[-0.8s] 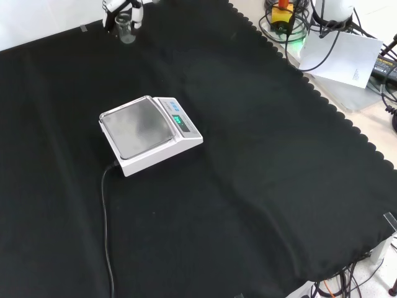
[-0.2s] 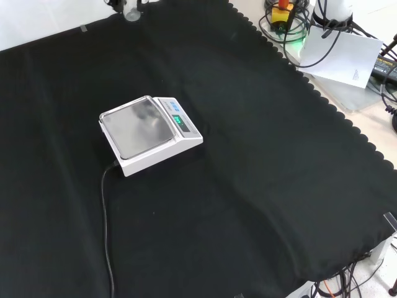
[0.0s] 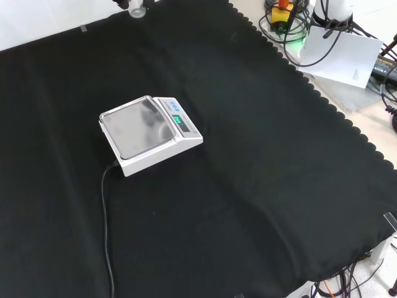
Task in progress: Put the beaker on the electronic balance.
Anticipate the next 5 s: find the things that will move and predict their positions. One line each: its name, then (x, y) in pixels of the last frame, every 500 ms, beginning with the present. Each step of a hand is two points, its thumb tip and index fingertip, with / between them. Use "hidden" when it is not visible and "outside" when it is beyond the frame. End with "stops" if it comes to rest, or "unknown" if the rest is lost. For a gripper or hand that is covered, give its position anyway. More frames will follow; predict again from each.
clear glass beaker: (136, 2) (139, 20) (138, 40) (135, 64) (138, 85) (143, 98) (142, 104) (141, 111) (139, 112) (139, 113) (144, 113)
white robot hand: (149, 4)/(124, 6) (152, 23)/(125, 24) (152, 43)/(124, 44) (149, 65)/(120, 69) (152, 86)/(125, 92) (157, 98)/(132, 108) (156, 105)/(132, 114) (154, 112)/(130, 120) (152, 114)/(123, 125) (152, 114)/(114, 127) (158, 108)/(111, 119)

